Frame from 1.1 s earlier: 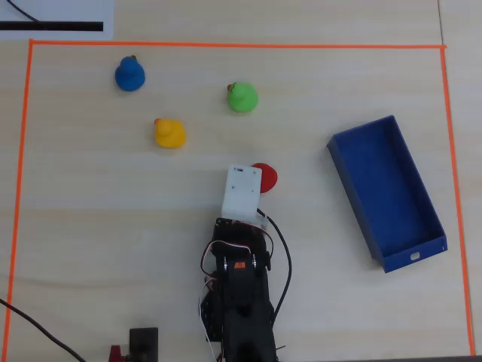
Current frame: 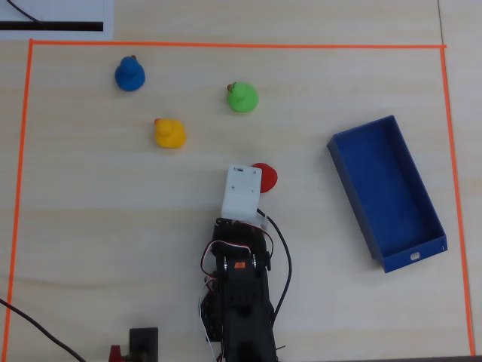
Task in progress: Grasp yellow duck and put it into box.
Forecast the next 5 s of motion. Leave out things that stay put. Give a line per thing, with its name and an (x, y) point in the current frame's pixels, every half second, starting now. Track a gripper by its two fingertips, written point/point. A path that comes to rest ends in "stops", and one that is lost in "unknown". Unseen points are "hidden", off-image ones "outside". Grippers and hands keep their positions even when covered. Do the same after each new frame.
gripper: (234, 223)/(234, 223) (234, 223)/(226, 222) (236, 223)/(233, 223) (247, 189)/(204, 176) (215, 160)/(175, 142) (193, 152)/(154, 134) (172, 162)/(132, 153) (175, 138)/(134, 131) (181, 128)/(141, 121) stops

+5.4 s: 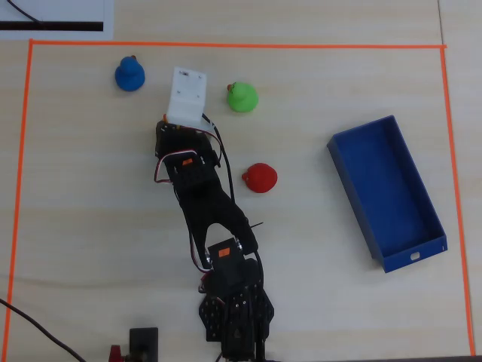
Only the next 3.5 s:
yellow rubber duck: (175, 130) (208, 120) (297, 85) hidden hidden (361, 160) stops
gripper: (176, 127)/(171, 126) (197, 121)/(192, 120) (346, 90)/(342, 87) (401, 161)/(398, 158) (385, 170)/(363, 149) (289, 159)/(289, 159) (236, 209)/(236, 209) (234, 223)/(234, 223)

